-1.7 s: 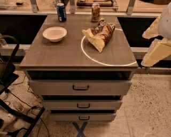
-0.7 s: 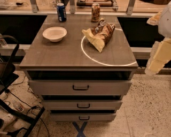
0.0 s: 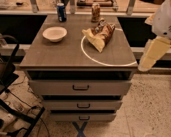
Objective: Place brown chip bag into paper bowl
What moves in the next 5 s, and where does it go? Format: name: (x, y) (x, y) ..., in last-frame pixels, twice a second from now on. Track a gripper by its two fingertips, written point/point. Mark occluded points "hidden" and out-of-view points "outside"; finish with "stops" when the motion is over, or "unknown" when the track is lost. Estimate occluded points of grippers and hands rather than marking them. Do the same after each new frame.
robot gripper with yellow fingers: (141, 69)/(146, 22) (124, 54)/(134, 19) (114, 43)/(126, 17) (110, 38)/(121, 17) (108, 40)/(119, 19) (103, 39)/(116, 20) (98, 38)/(112, 21) (95, 34)/(109, 17) (93, 35)/(106, 19) (92, 37)/(104, 23) (92, 37)/(103, 27)

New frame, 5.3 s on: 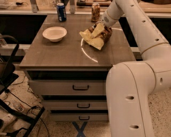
brown chip bag: (97, 35) (96, 35) (95, 35) (94, 32) (93, 26) (88, 20) (86, 18) (79, 16) (72, 10) (69, 8) (69, 9)
robot gripper with yellow fingers: (92, 37)/(99, 31) (91, 37)/(95, 35) (91, 37)/(95, 36) (92, 31)/(95, 29) (92, 22)/(96, 21) (88, 15)/(92, 14) (87, 13)/(90, 12) (81, 9)/(84, 8) (73, 3)/(77, 2) (70, 1)/(73, 1) (70, 2)/(73, 1)

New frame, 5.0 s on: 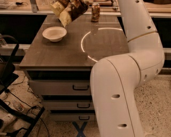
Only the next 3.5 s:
brown chip bag: (69, 9) (63, 11) (55, 13) (52, 17) (51, 23) (52, 25) (51, 26) (51, 27)
robot gripper with yellow fingers: (70, 2)/(73, 1) (63, 4)/(66, 4) (56, 6)/(59, 6) (52, 11)/(55, 10) (51, 16)/(54, 16) (52, 19)/(54, 19) (51, 20)/(54, 20) (50, 21)/(57, 20)

